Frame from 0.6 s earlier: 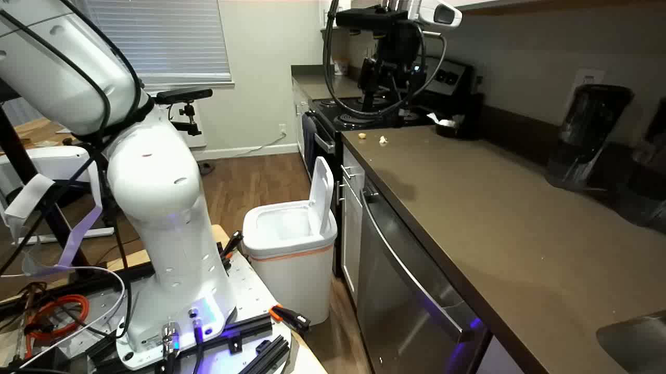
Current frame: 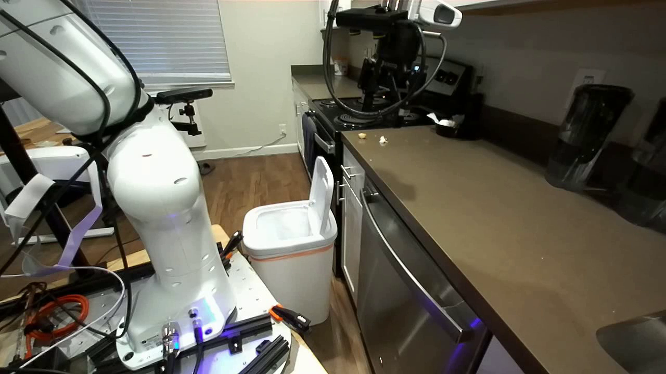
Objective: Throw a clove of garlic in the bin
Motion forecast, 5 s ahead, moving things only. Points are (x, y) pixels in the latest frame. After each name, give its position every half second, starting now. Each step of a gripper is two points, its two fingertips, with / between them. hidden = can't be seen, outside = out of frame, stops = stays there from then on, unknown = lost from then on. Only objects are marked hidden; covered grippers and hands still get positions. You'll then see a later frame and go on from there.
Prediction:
gripper: (395, 128)/(368, 115) (402, 127)/(373, 117) (407, 123)/(376, 121) (410, 117)/(379, 119) (411, 118)/(381, 120) (406, 117)/(378, 120) (400, 125)/(376, 128) (399, 127)/(376, 130) (396, 125)/(374, 129) (394, 128)/(373, 132) (394, 139)/(380, 141)

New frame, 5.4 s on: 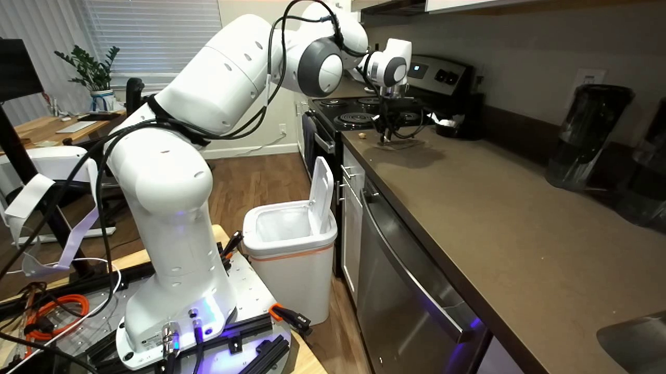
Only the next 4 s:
white garlic clove: (383, 140) (378, 135) (368, 121) (346, 121) (322, 127) (303, 132) hidden hidden hidden
gripper: (389, 141)/(382, 141) (381, 137)/(376, 137) (369, 121)/(365, 121) (348, 123)/(344, 123) (327, 130)/(322, 130) (304, 135)/(298, 135) (292, 138)/(284, 138) (297, 139)/(277, 137) (299, 138)/(275, 137)

